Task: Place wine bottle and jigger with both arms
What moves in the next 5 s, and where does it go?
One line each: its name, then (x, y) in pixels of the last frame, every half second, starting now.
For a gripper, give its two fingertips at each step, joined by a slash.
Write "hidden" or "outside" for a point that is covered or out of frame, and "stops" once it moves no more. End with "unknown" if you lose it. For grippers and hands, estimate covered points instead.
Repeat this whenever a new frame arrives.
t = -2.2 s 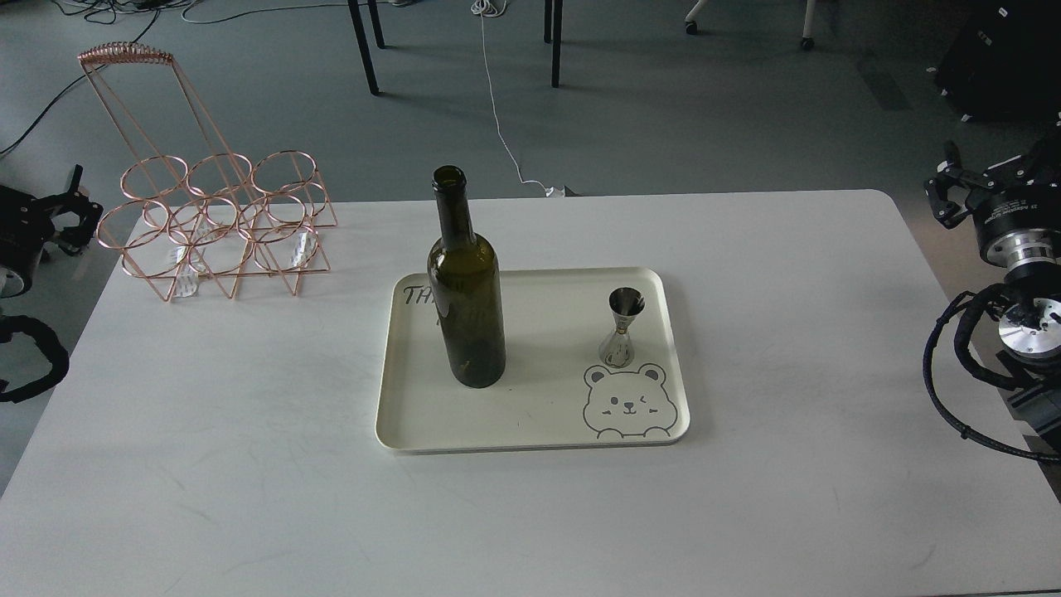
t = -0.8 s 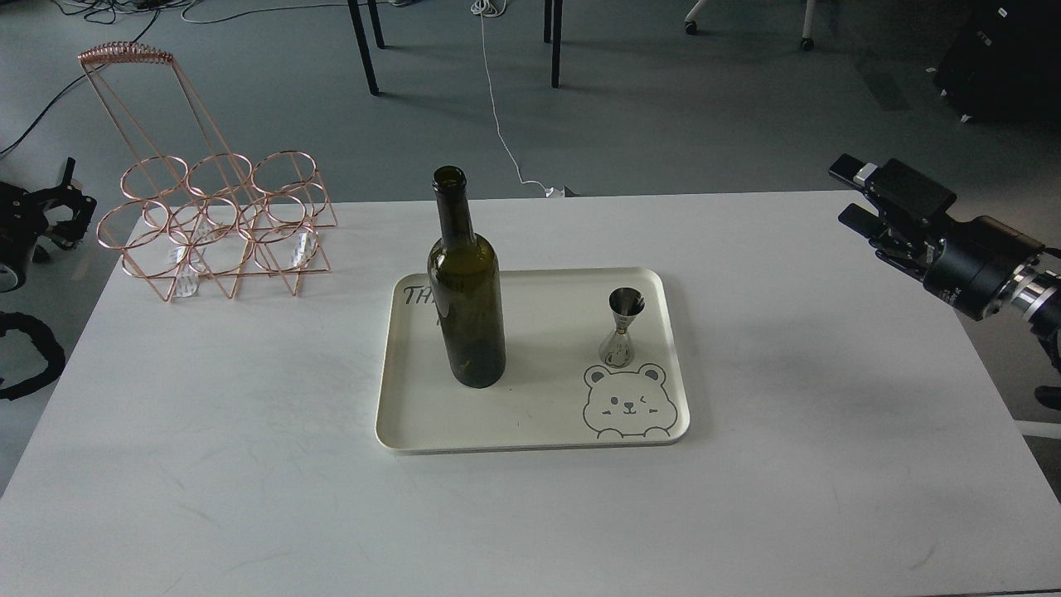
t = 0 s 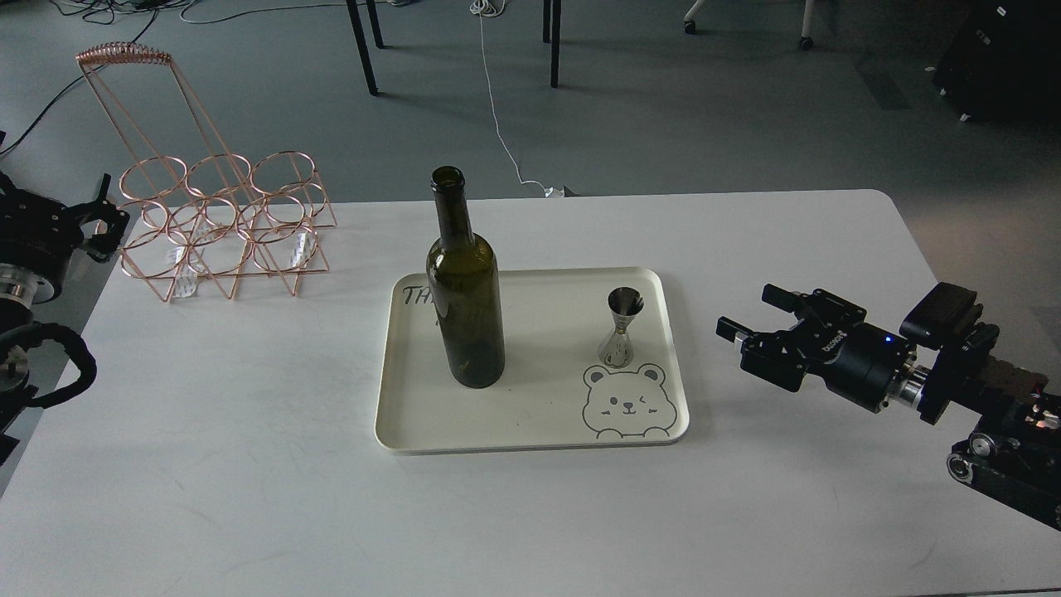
steel jigger: (622, 327) (617, 326) (608, 324) (606, 325) (603, 326) (602, 327) (603, 326) (616, 314) (685, 270) (797, 273) (825, 298)
robot's left gripper: outside/(93, 174) outside/(88, 168) outside/(85, 166) outside/(85, 164) outside/(82, 162) outside/(77, 161) outside/(80, 163) outside/(77, 162) outside/(74, 158) outside/(62, 152) outside/(65, 151)
robot's right gripper: (726, 321)/(766, 294) (644, 324)/(676, 296) (613, 328)/(640, 300) (603, 333)/(630, 305) (597, 352)/(623, 322) (588, 339)/(608, 316) (586, 324)/(592, 317) (589, 318)/(590, 316) (667, 245)/(669, 243) (797, 271)/(800, 271) (805, 282)/(815, 280)

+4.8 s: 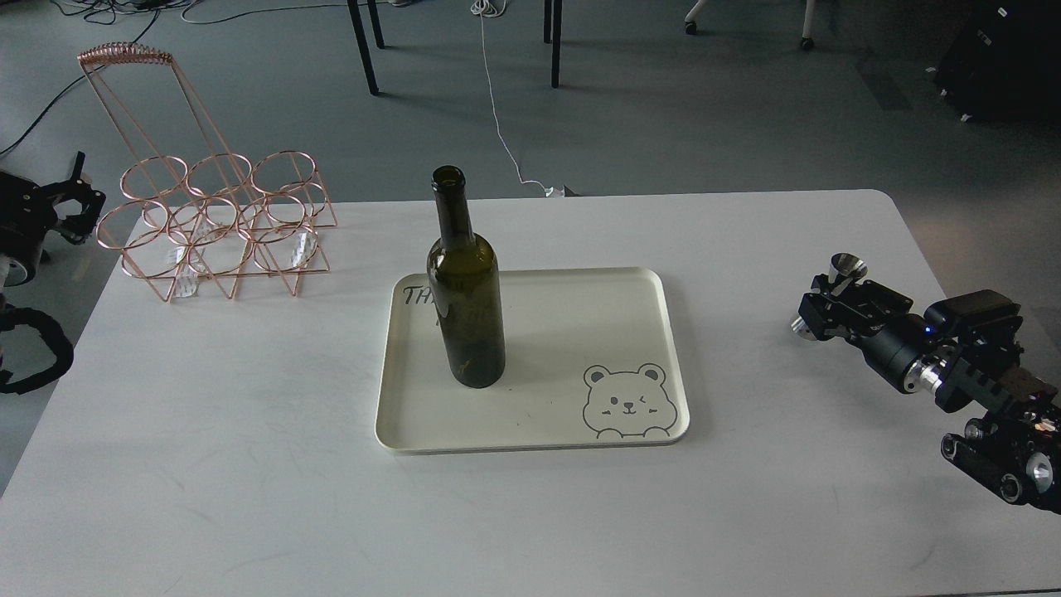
steel jigger: (827, 297) (823, 300) (818, 306) (808, 314) stops
robot's left gripper: outside/(67, 152) outside/(64, 151) outside/(64, 151) outside/(64, 150) outside/(63, 150) outside/(54, 135) outside outside (378, 78)/(331, 64) (450, 207)/(402, 154) (491, 229)/(452, 185)
robot's right gripper: (810, 282)/(815, 280) (802, 286)/(816, 283) (798, 294)/(817, 290) (775, 321)/(818, 312) (827, 320)/(874, 307) (901, 126)/(952, 129) outside outside/(1006, 7) outside/(1002, 93) stops

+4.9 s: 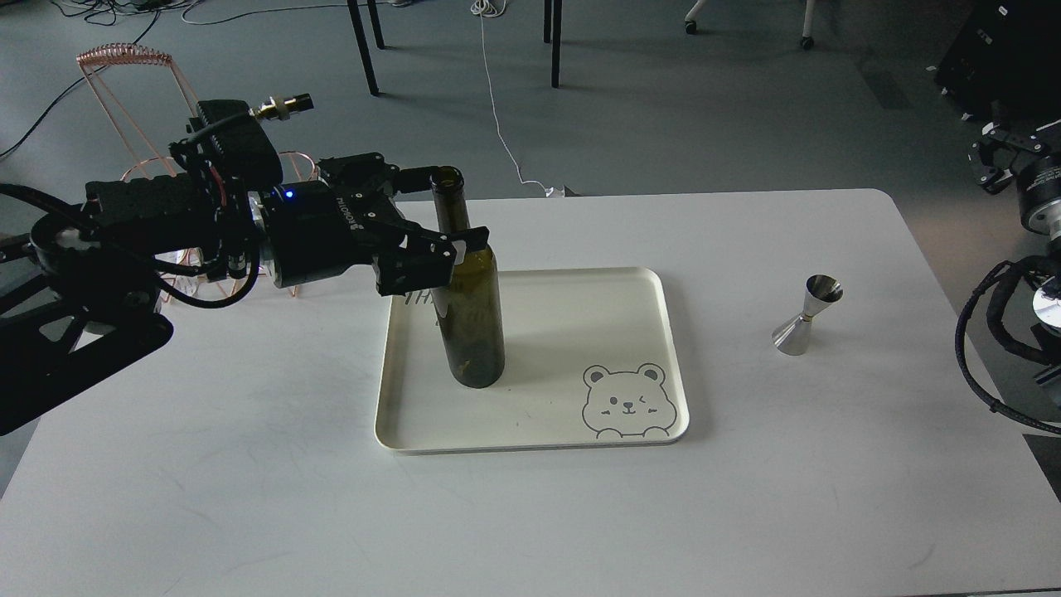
dark green wine bottle: (466, 290) (465, 290) (463, 289) (462, 282) (367, 234) (282, 206) (224, 138) (214, 115) (232, 126) (238, 134) (249, 154)
robot's left gripper: (489, 230)/(448, 183) (486, 226)/(461, 199) (480, 221)/(466, 204) (473, 204)/(464, 193) (378, 133)/(368, 122) (268, 143)/(257, 134) (195, 26)/(181, 16) (195, 5)/outside (211, 15)/(198, 8) (217, 29)/(203, 21) (243, 71)/(221, 58)
robot's right gripper: outside/(1005, 99) outside/(1009, 94) outside/(1009, 95) outside/(1017, 92) outside/(1029, 91) outside/(1013, 96) stops

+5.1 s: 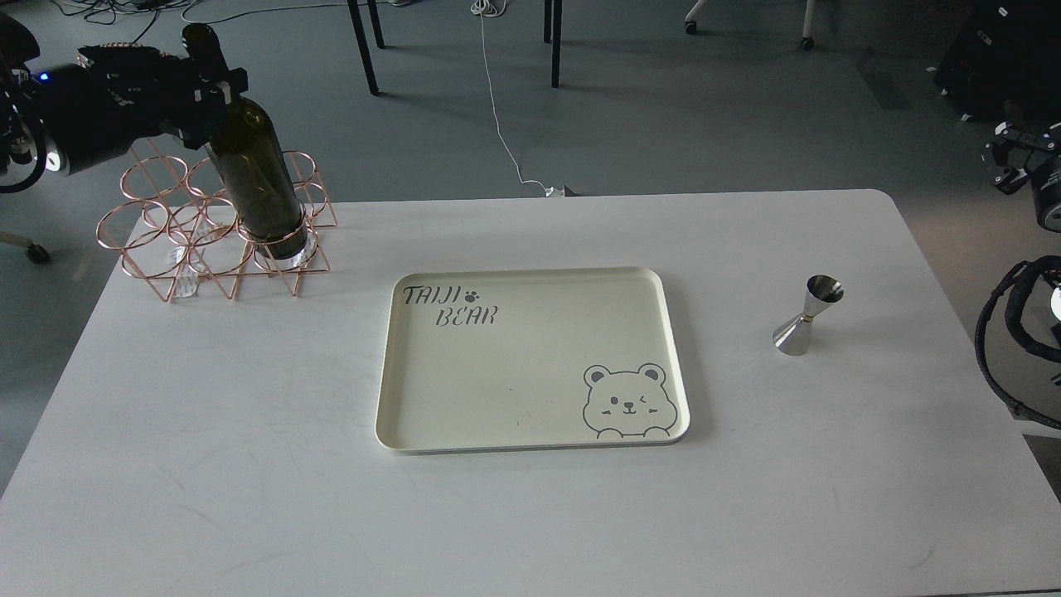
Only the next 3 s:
dark green wine bottle: (252, 159) (257, 171) (255, 172) (257, 189) stops
robot's left gripper: (242, 72)/(220, 60) (256, 78)/(207, 52) (240, 66)/(185, 37) (240, 57)/(180, 29) outside outside outside/(7, 143)
robot's right gripper: outside/(1017, 98) outside/(1017, 101) outside/(1017, 101) outside/(1017, 101) outside/(1022, 91) outside/(1016, 102) outside/(1009, 134)

